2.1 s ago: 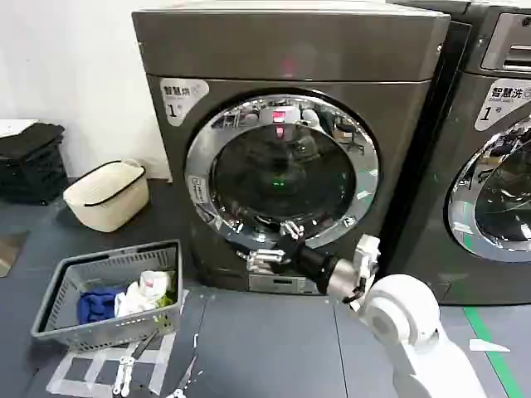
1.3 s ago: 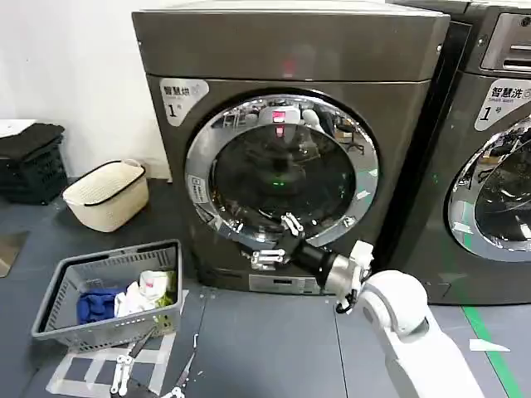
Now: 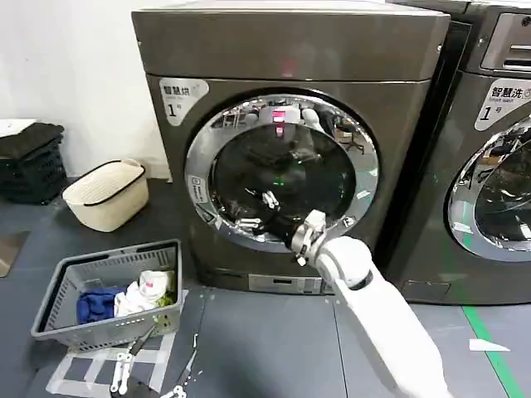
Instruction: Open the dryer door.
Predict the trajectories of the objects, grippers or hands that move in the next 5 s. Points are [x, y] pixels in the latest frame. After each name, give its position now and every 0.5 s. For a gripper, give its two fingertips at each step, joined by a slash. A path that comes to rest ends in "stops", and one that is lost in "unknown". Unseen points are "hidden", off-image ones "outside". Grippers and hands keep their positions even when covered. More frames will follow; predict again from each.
round chrome and glass dryer door: [282, 173] [282, 173] [282, 173] [282, 173] [282, 173] [281, 174] [276, 178] [271, 187] [268, 199] [274, 210] [283, 221]
robot's left gripper: [167, 328]/[202, 352] [168, 326]/[204, 350] [169, 326]/[205, 351] [169, 325]/[205, 349] [169, 325]/[205, 349] [173, 326]/[209, 351] [171, 325]/[207, 349] [138, 311]/[176, 329] [110, 290]/[149, 307] [107, 271]/[145, 289] [135, 250]/[167, 272]
robot's right gripper: [218, 203]/[240, 181] [208, 198]/[230, 177] [206, 194]/[227, 175] [198, 193]/[219, 174] [192, 191]/[213, 172] [181, 193]/[201, 174] [170, 212]/[188, 189] [166, 237]/[180, 208] [177, 266]/[184, 229] [214, 312]/[204, 268] [255, 353]/[234, 304]

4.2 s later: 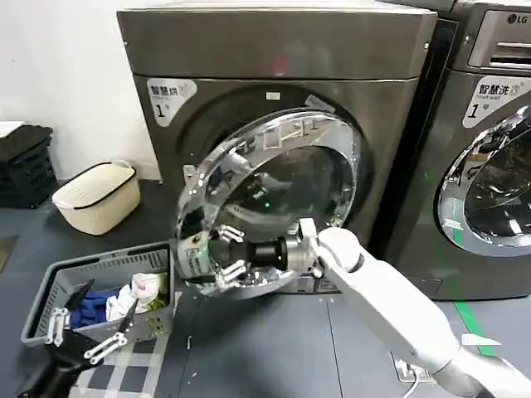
round chrome and glass dryer door: [268, 204] [277, 214] [287, 225] [297, 234] [309, 240] [335, 250] [366, 261] [403, 266] [452, 263] [472, 240] [480, 220]
robot's left gripper: [107, 283]/[146, 301] [114, 262]/[150, 282] [152, 241]/[182, 264] [200, 228]/[225, 254] [246, 226]/[267, 257] [281, 228]/[300, 262] [312, 231]/[331, 266] [355, 229]/[374, 267] [411, 235]/[431, 274] [445, 221]/[468, 257] [456, 220]/[480, 256]
robot's right gripper: [189, 283]/[190, 243] [230, 335]/[214, 288] [274, 337]/[256, 290] [330, 303]/[320, 261] [391, 307]/[390, 265] [466, 313]/[487, 277] outside outside outside outside outside

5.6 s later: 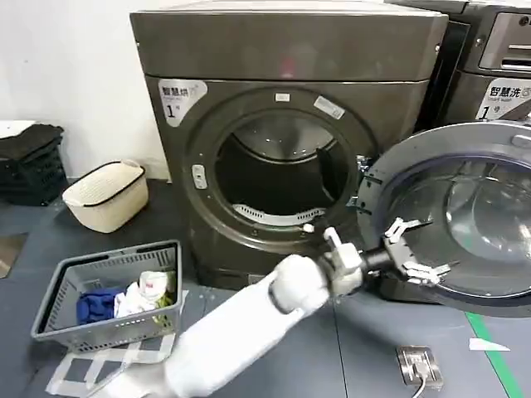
robot's left gripper: [444, 230]/[470, 266] [366, 242]/[388, 279] [276, 251]/[297, 281] [189, 254]/[215, 266] [120, 284]/[150, 287] [81, 308]/[114, 303] [80, 302]/[112, 294] [88, 278]/[119, 268] [97, 272]/[126, 263] [95, 269]/[124, 262] [95, 276]/[123, 270]

